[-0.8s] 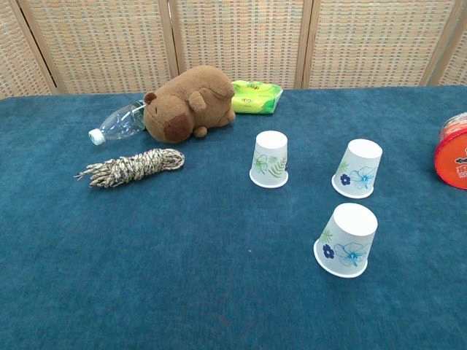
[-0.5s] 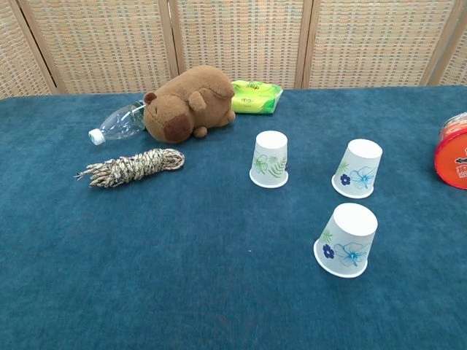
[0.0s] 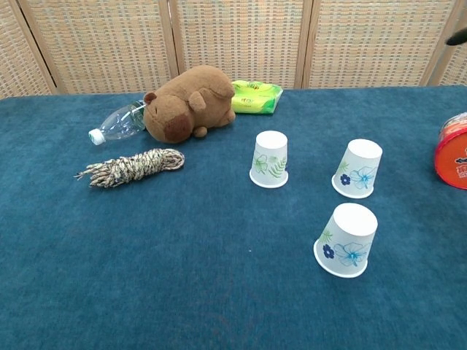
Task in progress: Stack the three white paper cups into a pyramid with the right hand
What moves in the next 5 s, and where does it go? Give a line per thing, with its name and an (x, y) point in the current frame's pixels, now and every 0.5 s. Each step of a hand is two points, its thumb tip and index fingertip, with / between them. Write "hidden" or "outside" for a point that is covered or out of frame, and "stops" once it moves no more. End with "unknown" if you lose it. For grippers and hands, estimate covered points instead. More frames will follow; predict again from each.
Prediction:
white paper cup with green flower: (270, 160) (270, 160) (270, 160) (272, 160) (300, 170) (319, 169) (325, 170) stops
white paper cup with blue flowers: (358, 169) (358, 169) (358, 169) (358, 169) (358, 169) (365, 169) stops
white paper cup with blue flowers: (346, 241) (346, 241) (346, 241) (346, 241) (346, 241) (346, 241) (346, 241) (346, 241) (346, 241) (346, 241) (344, 228)
right robot hand: (466, 98)/(447, 42) (315, 140)/(285, 79) (278, 159)/(254, 118) (274, 160)/(260, 131) (303, 172)/(285, 146) (324, 172)/(305, 148) (332, 172)/(289, 118) (345, 194)/(276, 117) (356, 231)/(288, 167) (360, 245)/(311, 203) (358, 233)/(326, 197)

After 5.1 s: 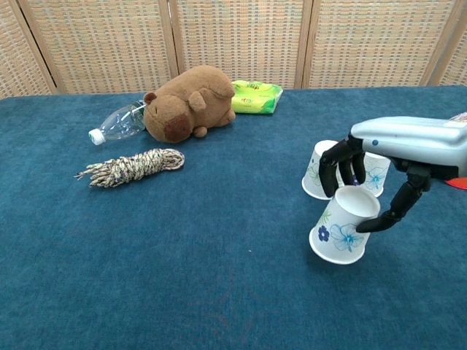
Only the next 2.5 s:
white paper cup with blue flowers: (344, 225) (351, 145) (350, 119) (354, 125) (363, 128) (364, 130)
right robot hand: (358, 229)/(329, 195) (361, 141)/(341, 110) (354, 114)/(338, 87) (356, 121)/(338, 97) (366, 126)/(340, 98) (370, 131)/(334, 98)

